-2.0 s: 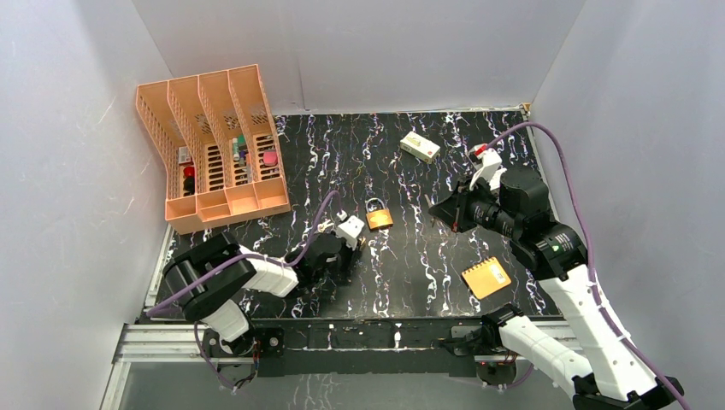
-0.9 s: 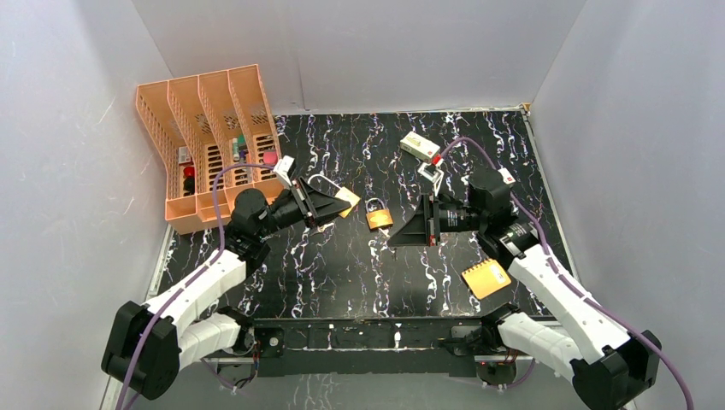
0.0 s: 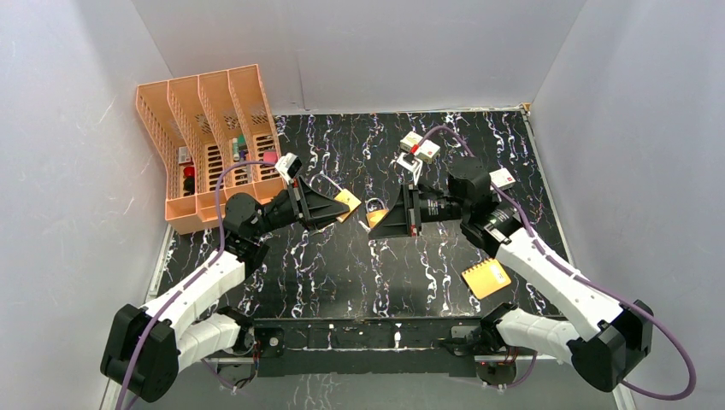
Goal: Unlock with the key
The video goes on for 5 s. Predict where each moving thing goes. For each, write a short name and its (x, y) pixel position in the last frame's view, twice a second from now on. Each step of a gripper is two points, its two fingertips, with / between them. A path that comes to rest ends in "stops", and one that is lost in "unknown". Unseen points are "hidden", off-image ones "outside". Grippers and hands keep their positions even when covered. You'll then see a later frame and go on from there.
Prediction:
robot's left gripper: (350, 209)/(349, 206) (350, 215)/(349, 212) (350, 219)/(349, 216) (349, 220)/(349, 217) (348, 222)/(348, 220) (351, 224)/(350, 222) (361, 229)/(361, 227) (363, 228)/(364, 224) (352, 214)/(355, 211) (355, 202)/(357, 199) (358, 202)/(359, 201)
robot's right gripper: (368, 234)/(368, 234) (361, 236)/(361, 236) (358, 236)/(358, 236) (359, 235)/(359, 235) (359, 235)/(359, 235) (359, 235)/(359, 235) (360, 236)/(360, 236) (356, 224)/(356, 224) (355, 218)/(355, 218) stops

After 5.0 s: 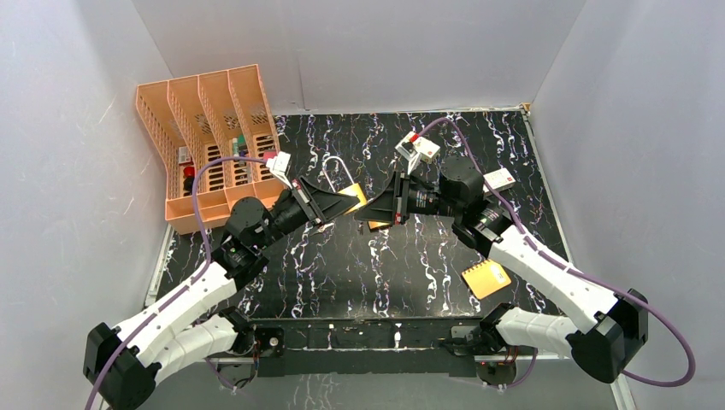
long-shackle brass padlock: (346, 187) (348, 191) (348, 191) (344, 189) (341, 186) (340, 181) (340, 175) stops
small silver keys on ring: (360, 225) (362, 229) (361, 229) (360, 226) (358, 223) (356, 218) (357, 210) (359, 206) (359, 211) stops
robot's left gripper: (358, 199)/(359, 199) (359, 203)/(359, 202) (359, 204)/(359, 203) (357, 201)/(358, 200) (355, 199)/(355, 198) (354, 198)/(354, 197) (353, 190)/(353, 190) (357, 186)/(355, 186) (359, 183)/(356, 185) (360, 182)/(356, 185) (357, 188)/(355, 191)
robot's right gripper: (354, 215)/(354, 215) (361, 219)/(364, 217) (358, 218)/(360, 217) (358, 218)/(359, 218) (353, 214)/(354, 214) (352, 211)/(352, 211) (351, 205)/(351, 205) (354, 201)/(354, 201) (355, 198)/(355, 198) (354, 199)/(354, 199) (355, 208)/(353, 204)

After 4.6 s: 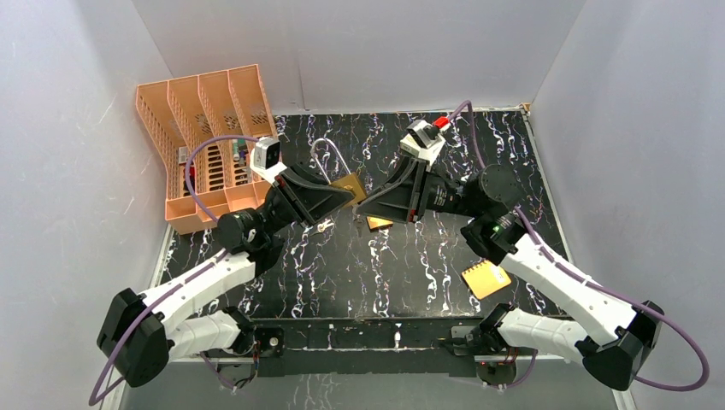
long-shackle brass padlock: (340, 176) (340, 173) (339, 171) (337, 173) (337, 183) (338, 188) (338, 192) (333, 200) (327, 189) (308, 193) (284, 202)
small silver keys on ring: (357, 217) (357, 212) (357, 209) (353, 210) (351, 220) (352, 226) (350, 229) (347, 234) (345, 225) (326, 227) (302, 233)
robot's left gripper: (357, 188)/(354, 190) (357, 185)/(355, 187) (355, 181)/(354, 182) (353, 183)/(353, 187) (352, 195)/(353, 200) (353, 198)/(353, 204) (353, 202)/(352, 209) (347, 210)/(346, 217) (343, 193)/(343, 199) (312, 192)/(314, 197) (286, 211)/(289, 215)
robot's right gripper: (356, 207)/(353, 204) (356, 205)/(358, 201) (358, 203)/(361, 199) (377, 227)/(380, 212) (374, 224)/(377, 209) (362, 218)/(363, 205) (362, 226)/(362, 213) (365, 230)/(364, 216) (348, 227)/(348, 212) (349, 206)/(357, 198) (331, 223)/(339, 220)

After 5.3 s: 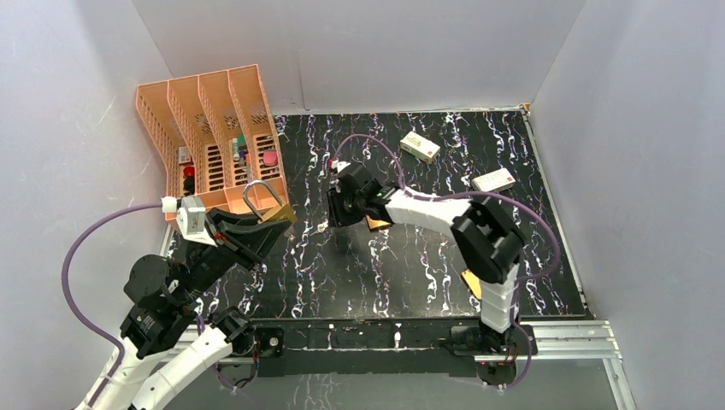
long-shackle brass padlock: (272, 207) (273, 210) (273, 211) (273, 212) (273, 212) (279, 206) (291, 198) (309, 191) (322, 190) (327, 202) (331, 202)
small silver keys on ring: (290, 236) (290, 238) (290, 239) (290, 239) (290, 239) (295, 234) (305, 229) (320, 225) (333, 225) (339, 236) (342, 236)
small silver keys on ring: (325, 225) (324, 227) (323, 228) (321, 231) hidden hidden (368, 147) hidden hidden hidden hidden
robot's left gripper: (286, 213)/(289, 217) (286, 217)/(290, 220) (286, 217)/(290, 220) (286, 218)/(290, 222) (285, 219)/(289, 222) (287, 214)/(291, 218) (311, 201)/(315, 204) (322, 196)/(326, 199) (329, 195)/(332, 198) (332, 204)/(335, 207) (342, 218)/(344, 221)
robot's right gripper: (329, 224)/(337, 221) (321, 219)/(331, 216) (320, 222)/(327, 219) (320, 225)/(322, 224) (326, 218)/(326, 218) (357, 159)/(357, 159) (395, 129)/(395, 129) (428, 120)/(428, 120) (444, 120)/(444, 120) (417, 216)/(417, 216) (408, 231)/(411, 231)

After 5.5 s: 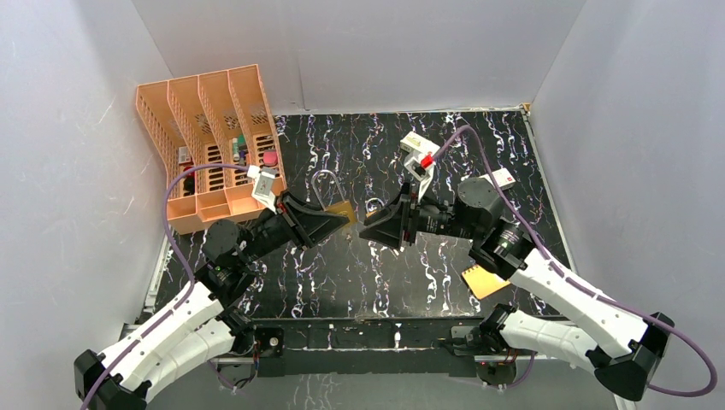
long-shackle brass padlock: (335, 203) (334, 199) (332, 195) (333, 194) (332, 192) (326, 187) (334, 220) (337, 228) (330, 229) (321, 233) (328, 241)
small silver keys on ring: (346, 237) (347, 236) (346, 232) (346, 230) (346, 228) (382, 246) (427, 240) (425, 234) stops
robot's left gripper: (347, 213)/(348, 216) (348, 211)/(348, 213) (346, 206)/(346, 209) (345, 204)/(346, 206) (342, 201)/(343, 203) (339, 195)/(342, 198) (339, 233)/(343, 236) (340, 236)/(344, 239) (329, 236)/(333, 238) (324, 242)/(328, 244) (341, 258)/(343, 262)
robot's right gripper: (359, 231)/(363, 221) (346, 226)/(348, 220) (341, 221)/(341, 218) (340, 224)/(341, 221) (344, 229)/(344, 229) (396, 234)/(396, 234) (425, 223)/(428, 224) (395, 217)/(407, 215) (382, 228)/(393, 224) (384, 239)/(394, 235) (358, 197)/(368, 185)

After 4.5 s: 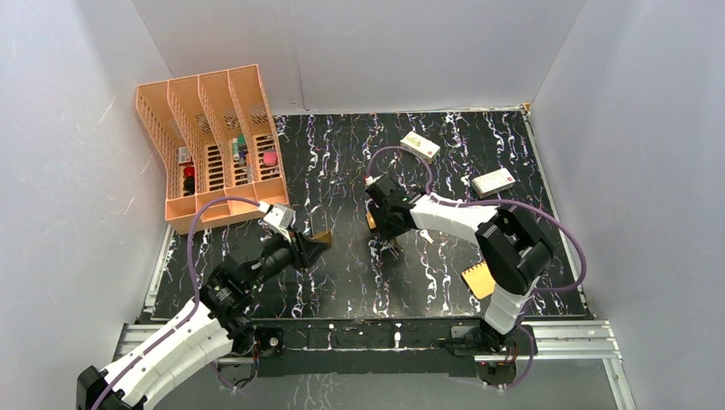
long-shackle brass padlock: (321, 233) (328, 241) (342, 257) (343, 258) (344, 255) (344, 249) (343, 235) (343, 221) hidden hidden hidden
robot's left gripper: (324, 241)/(328, 243) (333, 250)/(336, 253) (347, 266)/(348, 271) (351, 265)/(351, 270) (346, 261)/(346, 267) (349, 256)/(349, 262) (313, 223)/(333, 253) (259, 215)/(293, 225) stops
robot's right gripper: (384, 237)/(394, 233) (362, 209)/(374, 201) (357, 232)/(361, 218) (353, 244)/(354, 231) (356, 238)/(356, 222) (342, 239)/(342, 238) (340, 224)/(340, 224) (335, 212)/(335, 212) (331, 212)/(331, 212) (335, 210)/(338, 208) (329, 211)/(343, 200)

